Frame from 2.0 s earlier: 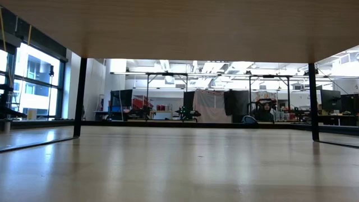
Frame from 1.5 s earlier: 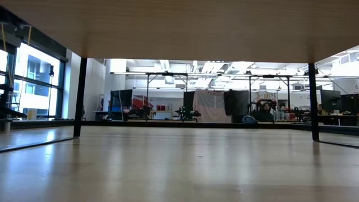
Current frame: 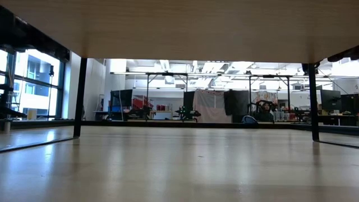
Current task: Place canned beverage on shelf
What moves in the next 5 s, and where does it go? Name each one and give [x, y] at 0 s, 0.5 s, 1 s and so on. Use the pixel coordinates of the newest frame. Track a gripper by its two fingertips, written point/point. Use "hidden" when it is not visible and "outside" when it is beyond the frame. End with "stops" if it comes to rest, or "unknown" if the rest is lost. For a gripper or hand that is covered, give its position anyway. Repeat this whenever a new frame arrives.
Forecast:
right gripper: [293, 58]/[301, 58] [294, 58]/[302, 58] [291, 57]/[298, 57] [283, 60]/[291, 60] [282, 61]/[290, 61] [285, 59]/[293, 59] stops

